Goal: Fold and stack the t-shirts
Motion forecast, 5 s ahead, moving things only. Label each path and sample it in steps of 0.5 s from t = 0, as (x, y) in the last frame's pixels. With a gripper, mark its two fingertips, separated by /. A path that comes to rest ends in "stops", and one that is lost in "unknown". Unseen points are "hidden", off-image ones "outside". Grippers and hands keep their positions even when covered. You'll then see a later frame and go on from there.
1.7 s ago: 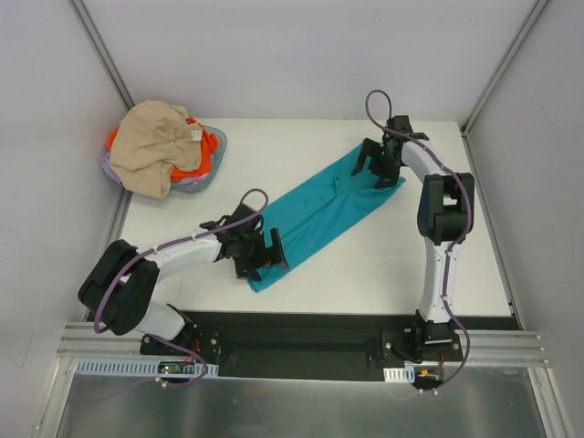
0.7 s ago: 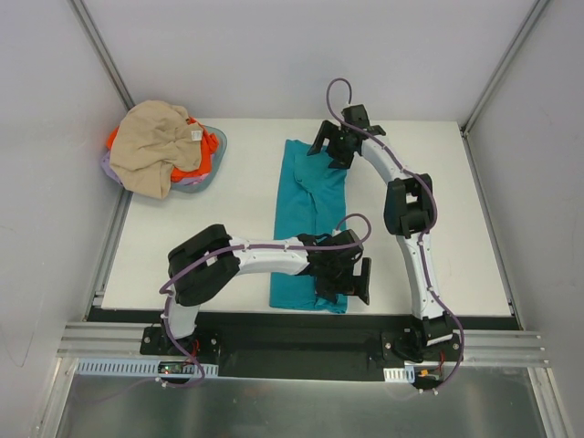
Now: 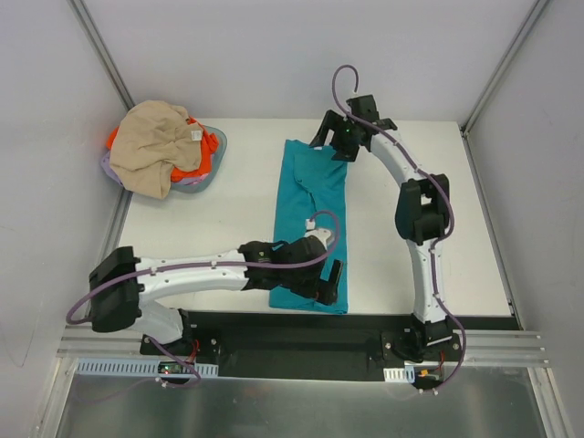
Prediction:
teal t-shirt: (311, 227) (311, 227) (311, 227) (311, 227) (311, 227) (309, 227) (311, 215) (312, 205) (314, 201) stops
robot's left gripper: (305, 285)/(335, 297) (249, 287)/(277, 287) (264, 305)/(274, 304) (274, 305)/(274, 305) (274, 305)/(274, 305) (271, 306)/(272, 306) (278, 289)/(278, 289) (280, 231)/(281, 231) (282, 208)/(283, 208) (280, 199)/(281, 199) (281, 198)/(285, 197)
robot's right gripper: (311, 146)/(333, 157) (345, 202)/(371, 210) (349, 264)/(374, 270) (338, 292)/(364, 294) (340, 310)/(351, 311) (338, 308)/(338, 308) (336, 283)/(336, 283) (341, 233)/(341, 233) (349, 214)/(349, 214) (347, 204)/(347, 204) (345, 202)/(347, 203)

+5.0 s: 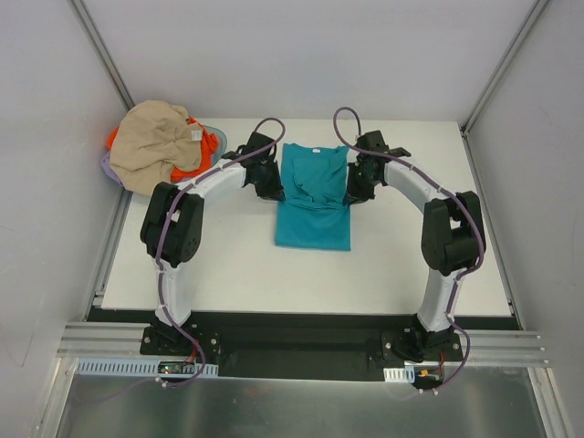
teal t-shirt: (314, 198) (314, 198) (314, 198) (314, 198) (314, 198) (314, 198) (314, 199) (315, 200) (315, 200) (312, 218) (310, 246)
robot's left gripper: (282, 198)/(285, 198) (265, 202)/(292, 195) (238, 243)/(267, 235) (232, 250)/(261, 241) (236, 249)/(265, 240) (258, 240)/(277, 233) (272, 242)/(280, 238) (280, 245)/(281, 244) (280, 245)/(281, 244) (275, 254)/(275, 254) (269, 297)/(270, 297)
robot's right gripper: (345, 203)/(347, 203) (335, 201)/(361, 206) (288, 215)/(313, 215) (269, 193)/(291, 197) (274, 186)/(295, 191) (338, 193)/(366, 192) (369, 230)/(400, 235) (351, 243)/(378, 252) (341, 245)/(350, 249) (344, 258)/(344, 258) (344, 304)/(344, 304)

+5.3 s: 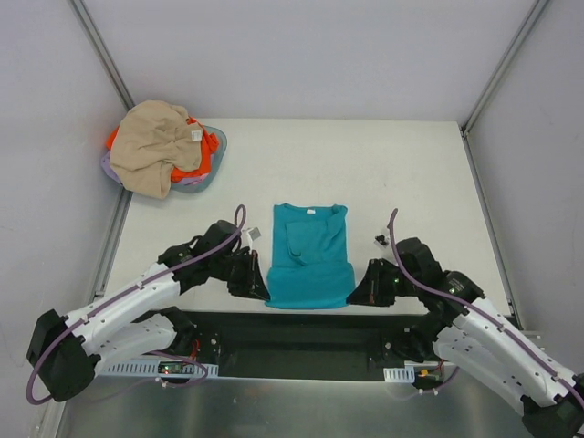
teal t-shirt: (310, 259) (314, 246) (316, 243) (318, 234) (318, 220) (314, 207) (313, 199) (316, 210) (321, 231) (314, 253) (313, 249)
robot's left gripper: (269, 297)/(270, 296) (272, 260)/(273, 260) (274, 235)/(275, 235) (277, 222)/(278, 221) (276, 202)/(276, 202) (270, 182)/(276, 178) (271, 181)/(291, 170) (306, 218)/(323, 215) (294, 255)/(306, 253) (290, 254)/(304, 255) (290, 230)/(302, 228)
robot's right gripper: (348, 301)/(348, 301) (359, 262)/(359, 262) (359, 241)/(359, 241) (351, 222)/(351, 222) (349, 196)/(349, 196) (330, 161)/(335, 166) (334, 163)/(353, 176) (310, 185)/(327, 199) (315, 213)/(332, 227) (318, 227)/(335, 237) (320, 220)/(338, 231)

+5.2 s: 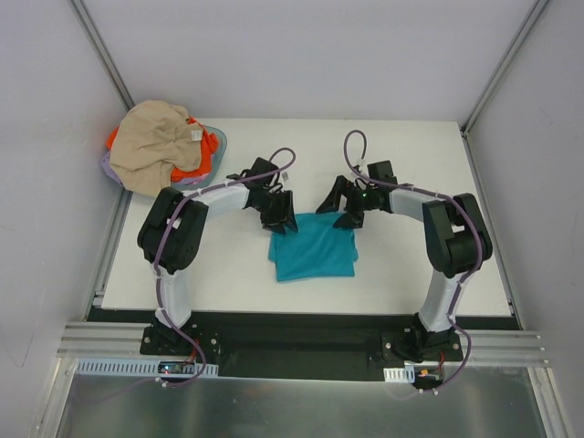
teal t-shirt: (313, 245) (313, 245) (313, 245) (312, 245) (309, 246) (349, 249) (403, 247) (441, 242) (453, 243) stops
robot's left gripper: (286, 231)/(297, 229) (278, 218)/(303, 215) (221, 225)/(251, 218) (211, 243)/(242, 233) (210, 245)/(241, 235) (206, 245)/(237, 234) (203, 224)/(234, 212) (198, 213)/(229, 200) (197, 211)/(228, 198) (199, 219)/(229, 204) (201, 249)/(230, 234)
robot's right gripper: (317, 212)/(334, 224) (326, 197)/(350, 203) (353, 228)/(381, 235) (340, 244)/(359, 249) (338, 250)/(341, 251) (381, 256)/(382, 257) (441, 245)/(443, 246) (477, 235)/(479, 235) (475, 242)/(500, 244) (433, 205)/(468, 211) (369, 233)/(396, 234)

